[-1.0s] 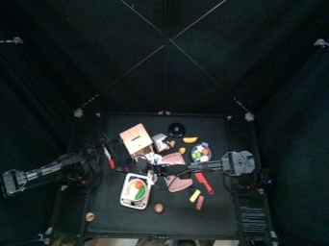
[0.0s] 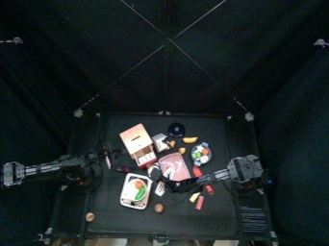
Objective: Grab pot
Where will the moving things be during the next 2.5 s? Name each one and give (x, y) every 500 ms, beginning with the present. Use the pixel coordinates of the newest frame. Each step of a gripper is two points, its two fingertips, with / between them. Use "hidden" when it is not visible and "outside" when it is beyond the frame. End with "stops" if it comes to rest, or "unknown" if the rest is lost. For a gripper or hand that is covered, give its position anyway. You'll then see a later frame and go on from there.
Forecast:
white slotted spatula: (163, 182) (161, 184) (159, 185) (157, 186) (154, 185) (151, 184)
robot's right gripper: (154, 179)/(155, 177) (152, 181)/(153, 180) (147, 186)/(150, 182) (144, 189)/(150, 183) (143, 188)/(149, 182) (144, 183)/(146, 182)

